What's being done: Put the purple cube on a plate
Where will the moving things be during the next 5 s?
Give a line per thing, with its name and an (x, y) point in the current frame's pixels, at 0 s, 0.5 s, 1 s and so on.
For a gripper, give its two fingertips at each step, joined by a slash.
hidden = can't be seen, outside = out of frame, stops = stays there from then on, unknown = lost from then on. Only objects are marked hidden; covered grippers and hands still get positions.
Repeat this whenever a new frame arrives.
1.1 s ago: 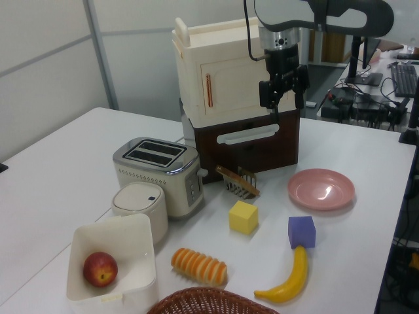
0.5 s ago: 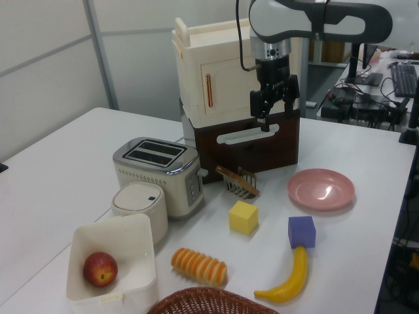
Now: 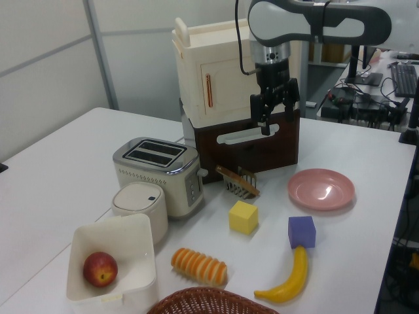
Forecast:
purple cube: (302, 232) (302, 232) (302, 232) (302, 232) (302, 232) (302, 232) (302, 232) (301, 232) (301, 203) (310, 180) (322, 169)
gripper: (289, 123)/(267, 135) (289, 147)/(268, 162) (300, 180)/(285, 201) (308, 189)/(308, 212) (306, 197)/(313, 219) (299, 211)/(305, 234) (297, 214)/(302, 237) (299, 223)/(301, 236) (295, 199)/(294, 212) (327, 158)/(315, 166) (327, 162)/(314, 168)

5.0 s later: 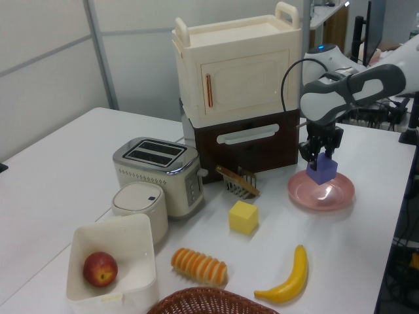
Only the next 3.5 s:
purple cube: (321, 169) (324, 175) (322, 181) stops
gripper: (327, 162)/(314, 168) (330, 168)/(317, 175) (332, 163)/(309, 174) (303, 140)/(280, 154) (275, 125)/(252, 139) (265, 131)/(242, 144) (263, 140)/(240, 153) (264, 144)/(242, 158)

